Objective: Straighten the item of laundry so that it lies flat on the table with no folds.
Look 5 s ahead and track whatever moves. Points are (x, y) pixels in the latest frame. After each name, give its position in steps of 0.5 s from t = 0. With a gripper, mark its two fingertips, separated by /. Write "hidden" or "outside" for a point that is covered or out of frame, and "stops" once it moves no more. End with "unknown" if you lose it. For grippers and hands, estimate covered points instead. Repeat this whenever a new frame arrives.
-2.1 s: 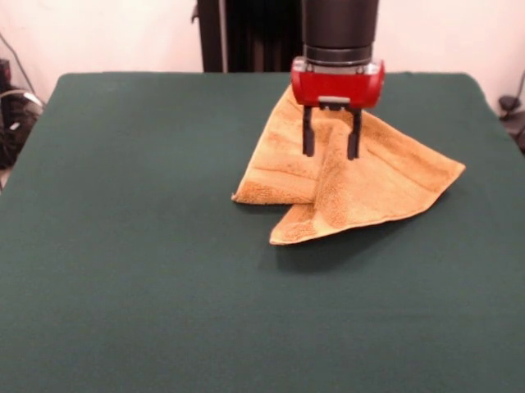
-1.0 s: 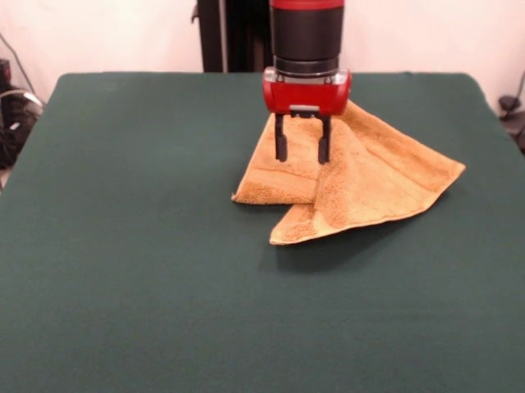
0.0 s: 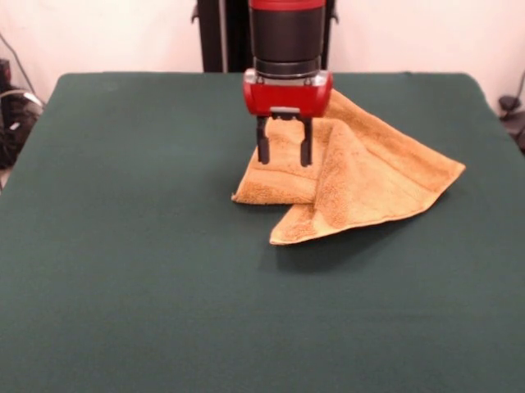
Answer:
gripper: (301, 164)/(270, 161) (288, 166)/(257, 163) (282, 173)/(252, 170) (286, 183)/(257, 181) (287, 184)/(258, 183) (280, 178)/(250, 176) (276, 173)/(245, 171) (272, 176)/(241, 174) (266, 182)/(236, 181) (261, 186)/(231, 185) (259, 192)/(228, 191)

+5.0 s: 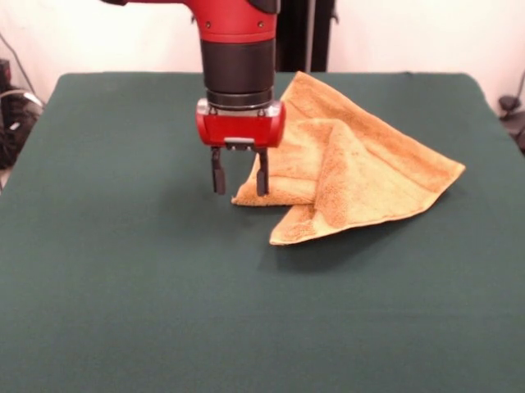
gripper: (259, 193)/(227, 191) (267, 196)/(236, 194) (274, 199)/(244, 198) (275, 200)/(245, 199) (272, 198)/(241, 197) (265, 193)/(234, 191) (271, 192)/(240, 190) (276, 187)/(245, 186) (279, 184)/(248, 183) (295, 182)/(264, 181) (295, 182)/(264, 181)

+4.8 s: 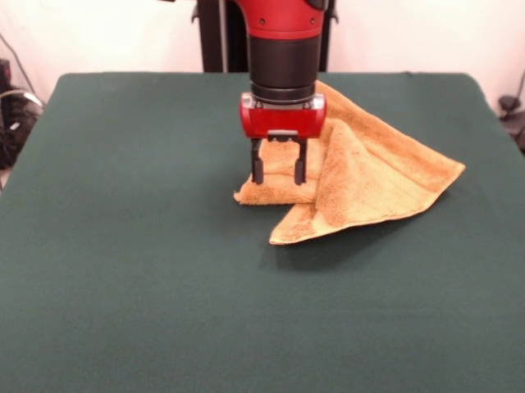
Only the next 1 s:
gripper: (295, 182)/(265, 181) (298, 182)/(267, 181) (323, 181)/(292, 181)

